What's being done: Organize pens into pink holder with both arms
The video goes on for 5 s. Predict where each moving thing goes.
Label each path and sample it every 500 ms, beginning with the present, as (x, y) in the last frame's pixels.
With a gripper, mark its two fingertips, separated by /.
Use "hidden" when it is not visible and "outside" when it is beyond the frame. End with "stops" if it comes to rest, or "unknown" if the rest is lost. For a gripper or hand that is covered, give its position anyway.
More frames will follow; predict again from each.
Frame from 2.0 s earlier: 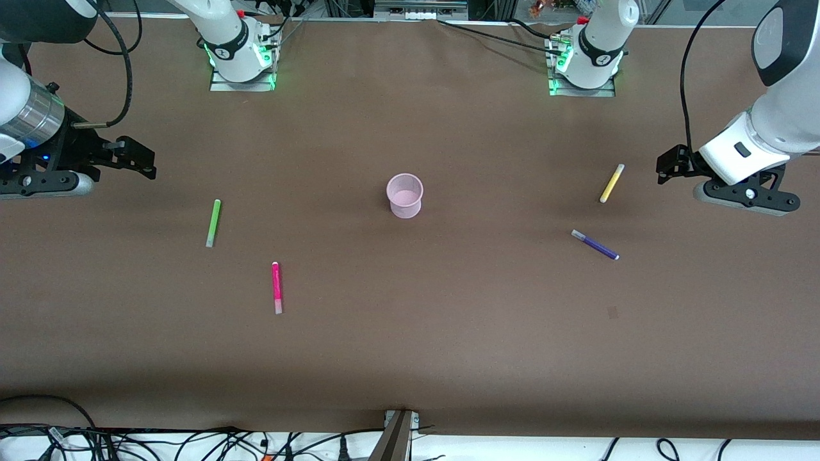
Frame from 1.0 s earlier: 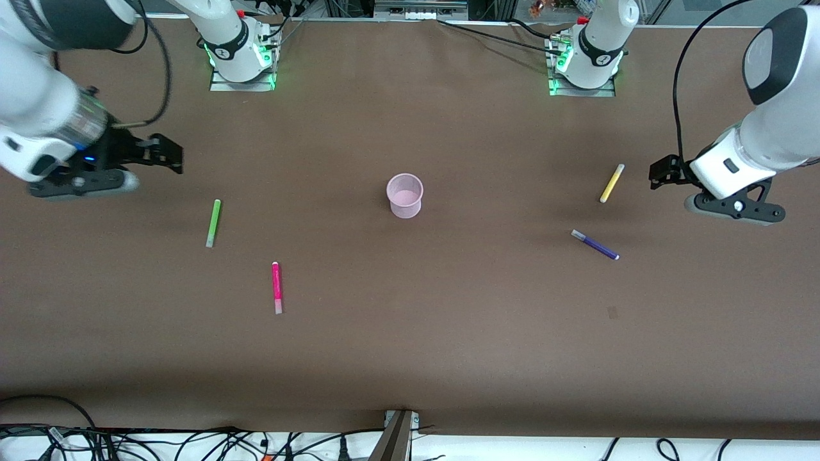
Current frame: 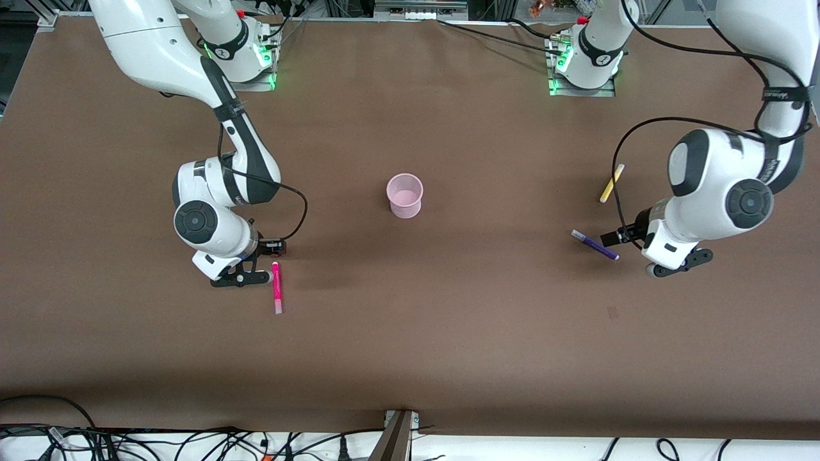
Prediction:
pink pen: (277, 288) (277, 288) (277, 288) (277, 288) (277, 290) (296, 270) (332, 218) (377, 176) (401, 166) (406, 174) (410, 180)
purple pen: (596, 245) (596, 245) (595, 246) (595, 247) (594, 249) (585, 249) (555, 234) (540, 226) (538, 224) stops
robot's left gripper: (604, 241)/(637, 229) (586, 257)/(610, 237) (579, 258)/(600, 238) (584, 256)/(598, 242) (588, 252)/(592, 248) (583, 254)/(587, 250) (548, 237)/(551, 232) (533, 228)/(537, 223) stops
robot's right gripper: (251, 255)/(277, 253) (260, 263)/(282, 261) (264, 265)/(281, 263) (264, 269)/(282, 267) (271, 270)/(277, 270) (289, 251)/(295, 251) (322, 190)/(328, 192) (387, 150)/(392, 154) (417, 136)/(422, 140) (421, 143)/(425, 147) (417, 153)/(427, 161)

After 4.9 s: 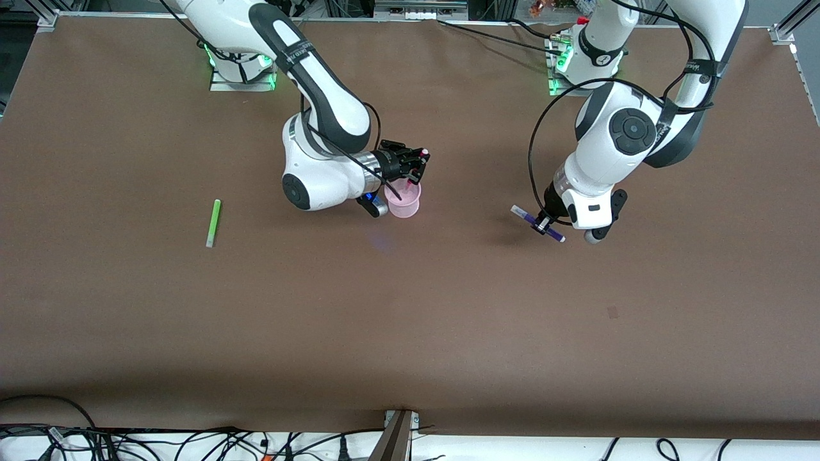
purple pen: (538, 224) (516, 215) (495, 205) (464, 199) (433, 194) (417, 199) (411, 191) (406, 189) stops
robot's left gripper: (533, 228)/(536, 222) (532, 227)/(536, 222) (495, 211)/(498, 205) (455, 193)/(459, 188) (431, 197)/(435, 193) (418, 207)/(422, 202) (415, 200)/(419, 195) (409, 197)/(414, 193) (404, 202)/(422, 186) (422, 206)/(446, 181) (484, 192)/(519, 165)
robot's right gripper: (421, 152)/(427, 157) (391, 164)/(416, 181) (300, 201)/(334, 211) (178, 190)/(221, 190) (143, 178)/(191, 176) (132, 182)/(179, 182) (116, 159)/(163, 158) (93, 141)/(145, 141) (98, 150)/(149, 150) stops

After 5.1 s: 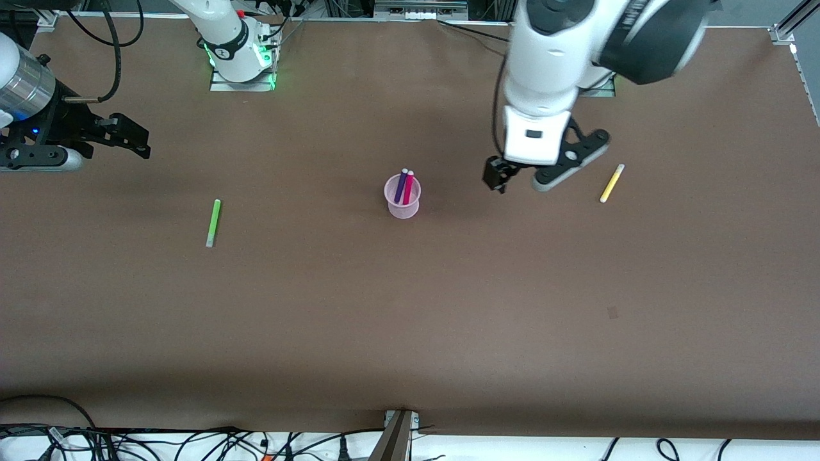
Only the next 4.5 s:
robot's left gripper: (499, 188)/(537, 163) (576, 185)/(622, 172) (633, 183)/(680, 183) (639, 187)/(686, 189) (638, 181)/(685, 184) (647, 171)/(697, 174) (647, 173)/(698, 176) (640, 173)/(690, 177) (641, 173)/(692, 178) (649, 174)/(701, 178)

